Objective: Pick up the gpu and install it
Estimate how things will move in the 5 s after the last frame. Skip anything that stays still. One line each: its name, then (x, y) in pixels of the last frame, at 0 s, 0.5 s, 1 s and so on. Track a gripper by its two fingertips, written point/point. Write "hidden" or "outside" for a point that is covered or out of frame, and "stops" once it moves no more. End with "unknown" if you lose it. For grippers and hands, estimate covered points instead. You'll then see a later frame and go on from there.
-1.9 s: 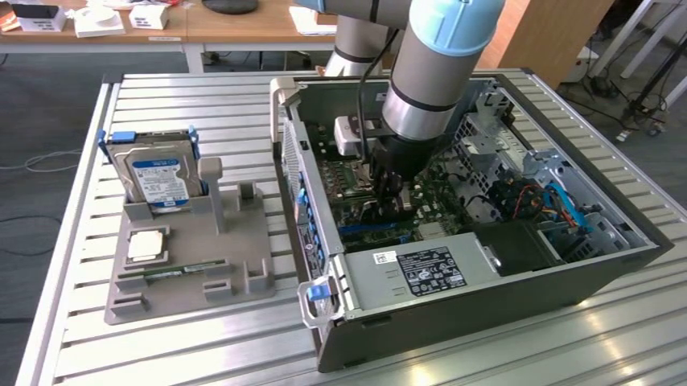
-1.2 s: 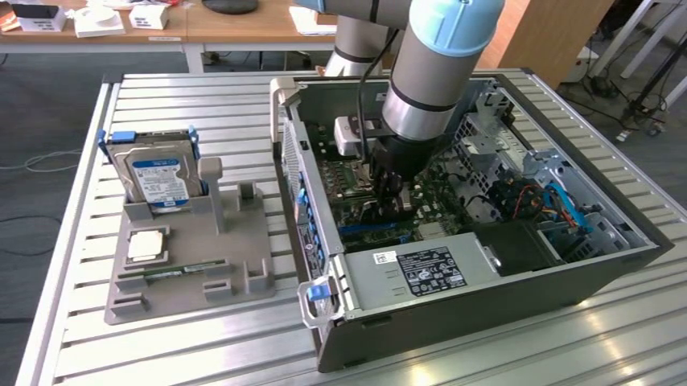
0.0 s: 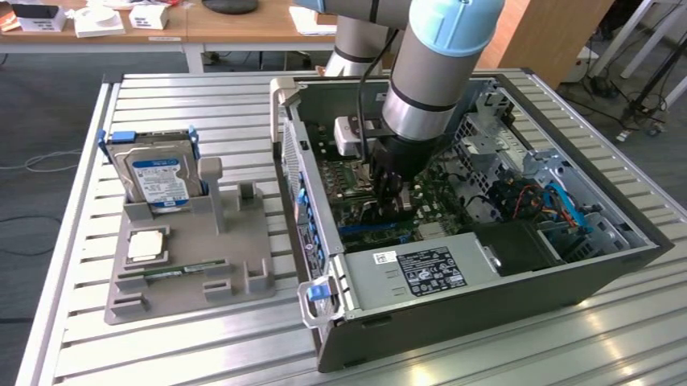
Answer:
black robot gripper: (384, 214)/(383, 210) (384, 218)/(382, 210) (383, 220)/(382, 210) (383, 221)/(381, 210) (384, 219)/(382, 209) (384, 218)/(382, 207) (385, 216)/(383, 206) (385, 215)/(383, 204) (386, 212)/(384, 201) (387, 208)/(385, 198) (389, 204)/(387, 194)

